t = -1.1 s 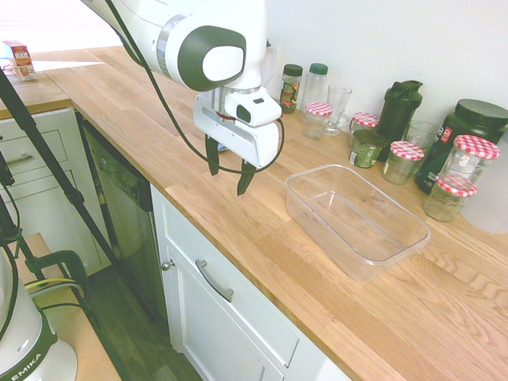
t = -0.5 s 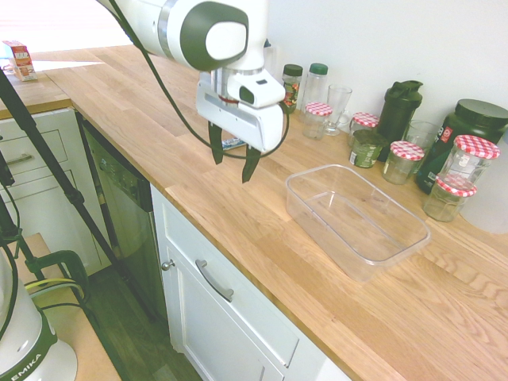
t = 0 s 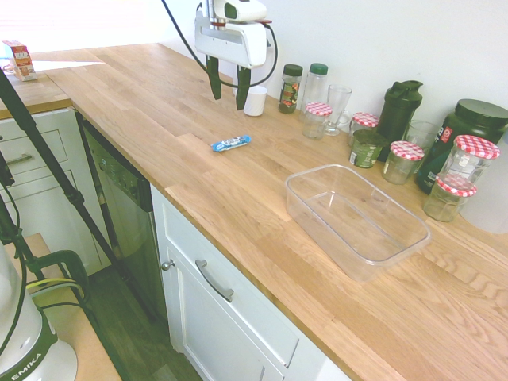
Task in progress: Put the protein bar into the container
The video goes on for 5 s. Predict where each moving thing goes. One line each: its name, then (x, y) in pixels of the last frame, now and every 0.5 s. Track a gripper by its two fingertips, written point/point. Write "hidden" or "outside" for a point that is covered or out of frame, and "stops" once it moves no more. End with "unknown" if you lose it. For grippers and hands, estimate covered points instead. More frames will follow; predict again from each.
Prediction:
blue protein bar: (231, 144) (231, 144) (231, 144) (231, 144) (231, 144) (231, 143) (231, 143) (250, 111) (280, 126) (314, 156) (343, 185)
gripper: (241, 106)/(220, 96) (237, 114)/(220, 105) (240, 134)/(223, 122) (241, 145)/(225, 134) (238, 148)/(223, 136) (237, 146)/(227, 139) (234, 143)/(232, 141) (254, 110)/(251, 108) (290, 130)/(287, 127) (326, 166)/(322, 163) (353, 192)/(348, 188)

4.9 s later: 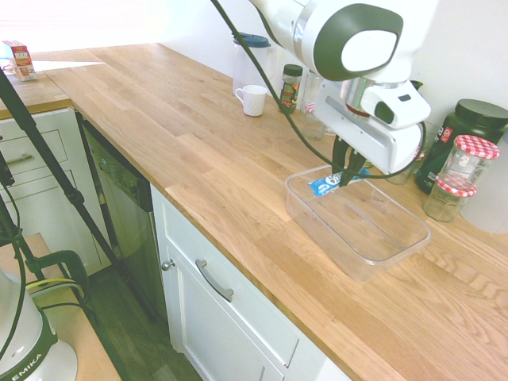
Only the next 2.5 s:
blue protein bar: (339, 180) (355, 198) (358, 209) (358, 218) (358, 223) (357, 227)
gripper: (346, 185)/(342, 181) (361, 200)/(357, 196) (362, 210)/(358, 206) (361, 219)/(357, 215) (361, 225)/(357, 221) (381, 220)/(367, 207)

